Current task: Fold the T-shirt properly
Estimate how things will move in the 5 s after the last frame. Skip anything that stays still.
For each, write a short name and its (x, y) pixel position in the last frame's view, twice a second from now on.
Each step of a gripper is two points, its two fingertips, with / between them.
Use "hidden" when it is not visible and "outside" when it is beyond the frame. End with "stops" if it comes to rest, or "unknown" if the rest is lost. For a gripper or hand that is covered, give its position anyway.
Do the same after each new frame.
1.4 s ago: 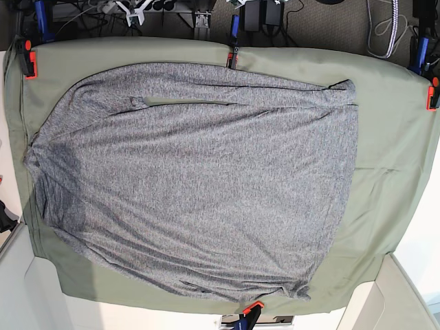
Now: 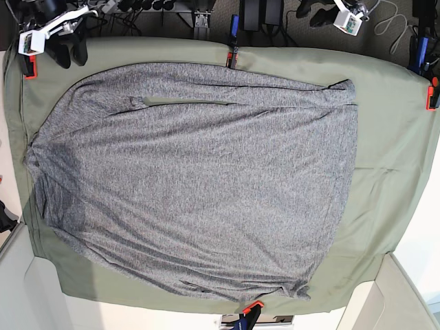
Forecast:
grey long-sleeved T-shirt: (201, 177) (201, 177) (201, 177) (201, 177) (201, 177) (201, 178) (201, 180) (199, 188) (197, 193) stops
robot's left gripper: (308, 24)/(294, 15) (349, 63)/(328, 50) (355, 90)/(334, 78) (343, 92)/(324, 82) (347, 94)/(328, 85) (341, 93)/(337, 91) (351, 99)/(350, 99) (363, 124)/(361, 124) (344, 137)/(343, 136) (349, 125)/(336, 117) (353, 119)/(339, 110)
robot's right gripper: (78, 59)/(65, 61) (52, 114)/(32, 111) (52, 116)/(34, 111) (52, 120)/(35, 114) (58, 125)/(41, 120) (63, 128)/(49, 124) (53, 124)/(52, 123) (37, 136)/(36, 136) (37, 157)/(37, 157) (57, 158)/(45, 151) (42, 146)/(32, 138)

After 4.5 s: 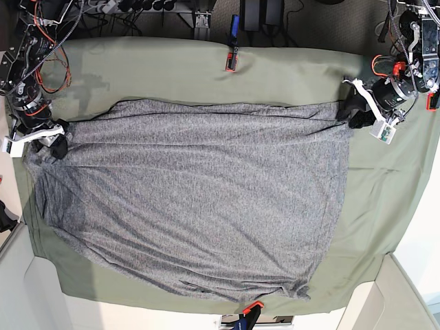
grey long-sleeved T-shirt: (197, 193) (197, 193) (197, 193) (197, 193) (197, 193) (197, 193) (197, 193) (197, 193) (197, 193) (197, 195) (198, 205)
robot's left gripper: (349, 125)/(336, 117) (353, 119)/(339, 110) (341, 99)/(328, 94) (343, 113)/(330, 110) (343, 116)/(333, 113) (339, 117)/(336, 117) (340, 117)/(339, 116) (352, 112)/(332, 107) (337, 105)/(333, 104) (336, 121)/(334, 120) (358, 146)/(356, 145)
robot's right gripper: (57, 158)/(45, 151) (42, 146)/(32, 138) (48, 139)/(39, 132) (58, 140)/(48, 133) (66, 141)/(56, 134) (59, 136)/(58, 136) (54, 143)/(54, 143) (54, 143)/(54, 143) (55, 143)/(54, 143) (52, 147)/(52, 147) (40, 184)/(40, 184)

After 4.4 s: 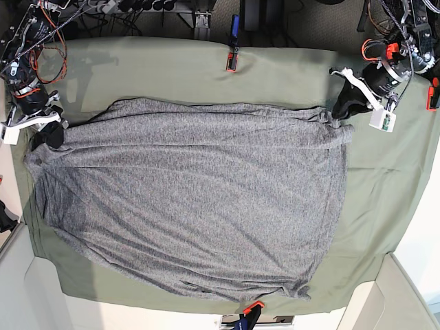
grey long-sleeved T-shirt: (197, 193) (197, 203) (198, 213) (200, 221) (200, 224) stops
robot's left gripper: (332, 115)/(331, 114) (355, 145)/(353, 144) (360, 171)/(359, 170) (338, 195)/(337, 194) (344, 205)/(340, 204) (343, 199)/(333, 197) (344, 148)/(335, 145) (335, 144)/(326, 142) (331, 142)/(318, 139) (339, 166)/(325, 166) (342, 178)/(330, 178)
robot's right gripper: (53, 146)/(52, 146) (40, 182)/(39, 182) (47, 193)/(47, 193) (48, 199)/(48, 199) (54, 208)/(53, 208) (42, 212)/(32, 205) (44, 156)/(34, 149) (43, 150)/(33, 141) (48, 166)/(39, 156) stops

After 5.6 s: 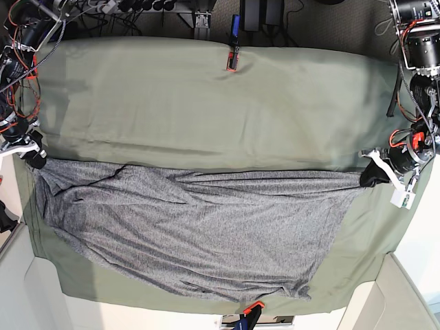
grey long-sleeved T-shirt: (200, 225) (202, 208) (221, 194) (223, 184) (223, 184) (223, 184) (223, 182) (216, 174) (208, 167) stops
robot's left gripper: (360, 181)/(360, 181) (368, 150)/(367, 150) (411, 140)/(410, 139) (409, 115)/(408, 115) (407, 118)/(407, 118) (407, 119)/(406, 119) (407, 119)/(405, 118) (403, 112)/(401, 111) (401, 99)/(399, 98) (406, 107)/(393, 101) (405, 145)/(391, 137)
robot's right gripper: (39, 167)/(39, 167) (38, 137)/(38, 137) (16, 130)/(16, 130) (16, 105)/(16, 105) (35, 121)/(23, 117) (78, 137)/(63, 135) (70, 131)/(69, 131) (35, 117)/(35, 117) (34, 97)/(33, 97) (28, 111)/(17, 109) (14, 188)/(2, 185)

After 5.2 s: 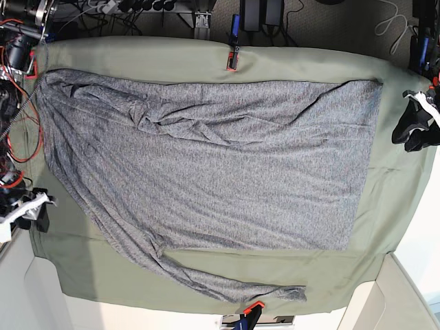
robot's left gripper: (405, 147)/(391, 139) (405, 147)/(391, 139) (405, 146)/(391, 138) (403, 165)/(388, 158) (361, 221)/(348, 218) (350, 218)/(337, 220) (337, 221)/(326, 222) (341, 224)/(330, 225) (339, 225)/(337, 225) (343, 226)/(342, 226) (355, 209)/(354, 208)
robot's right gripper: (42, 230)/(28, 227) (98, 253)/(83, 250) (97, 232)/(80, 229) (95, 218)/(79, 215) (96, 214)/(80, 211) (96, 214)/(80, 211) (97, 214)/(81, 211) (98, 216)/(82, 213) (100, 217)/(84, 213) (101, 214)/(101, 214) (96, 206)/(96, 206)

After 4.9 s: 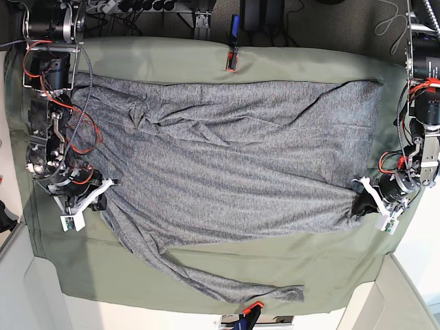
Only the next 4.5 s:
grey long-sleeved T-shirt: (207, 163) (202, 151) (198, 143) (197, 141) (197, 141) (198, 141) (199, 141) stops
robot's left gripper: (353, 211)/(352, 210) (356, 194)/(355, 193) (354, 166)/(353, 165) (356, 168)/(351, 163) (344, 168)/(329, 155) (342, 165)/(327, 152) (346, 179)/(331, 167) (344, 213)/(328, 202) (325, 216)/(308, 207) (256, 226)/(240, 216)
robot's right gripper: (100, 209)/(99, 209) (83, 186)/(82, 186) (64, 171)/(64, 171) (69, 174)/(60, 173) (87, 228)/(75, 226) (147, 237)/(133, 238) (144, 221)/(130, 222) (156, 218)/(154, 219) (185, 174)/(183, 175) (149, 188)/(125, 191)

